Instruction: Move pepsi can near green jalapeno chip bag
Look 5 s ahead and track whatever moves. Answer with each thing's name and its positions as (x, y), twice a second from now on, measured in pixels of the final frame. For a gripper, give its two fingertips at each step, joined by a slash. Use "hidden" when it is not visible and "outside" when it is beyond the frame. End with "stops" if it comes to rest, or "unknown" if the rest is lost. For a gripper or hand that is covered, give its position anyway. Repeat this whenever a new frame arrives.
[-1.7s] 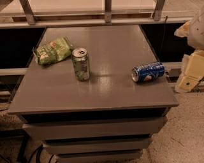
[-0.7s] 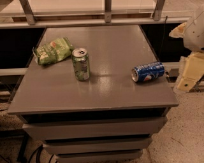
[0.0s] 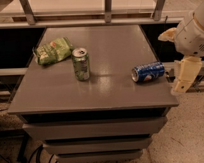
robot gripper with yellow fingers: (158, 39)/(172, 94) (151, 42)/(171, 94) (145, 46)/(168, 95) (141, 49)/(166, 95) (138, 51)/(163, 95) (137, 53)/(161, 95) (136, 54)/(159, 95) (137, 55)/(158, 94) (138, 55)/(158, 94) (139, 58)/(156, 92) (142, 65)/(150, 86)

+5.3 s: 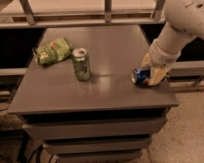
blue pepsi can: (149, 75) (149, 75) (148, 73) (147, 70) (146, 64) (142, 57) (137, 50) (131, 47) (125, 44) (118, 41) (113, 40)
robot gripper with yellow fingers: (142, 67)/(149, 85) (142, 67)/(149, 85) (141, 65)/(149, 82) (140, 62)/(148, 79) (139, 57)/(147, 74) (135, 51)/(144, 67) (130, 44)/(139, 60) (124, 40)/(134, 56) (118, 38)/(128, 53) (112, 36)/(123, 50) (107, 34)/(118, 49)

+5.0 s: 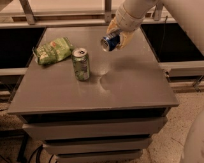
blue pepsi can: (113, 40) (107, 39) (100, 39) (96, 38) (90, 35) (82, 34) (74, 33) (68, 35) (62, 39) (59, 44) (56, 48)
robot gripper with yellow fingers: (107, 34)/(118, 49) (101, 33)/(112, 48) (95, 33)/(106, 48) (90, 32)/(102, 47) (84, 29)/(97, 44) (75, 28)/(89, 43) (66, 28)/(82, 41) (60, 30)/(77, 44) (54, 34)/(72, 46) (50, 39)/(69, 50) (46, 45)/(66, 54)

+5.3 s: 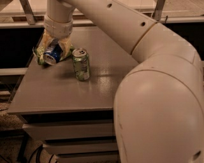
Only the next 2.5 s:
blue pepsi can: (54, 52) (52, 55) (51, 58) (52, 58) (52, 59) (53, 60)
robot gripper with yellow fingers: (44, 48)/(63, 56) (42, 51)/(62, 60) (42, 54)/(61, 62) (42, 55)/(61, 63) (43, 56)/(62, 64) (43, 56)/(63, 65)

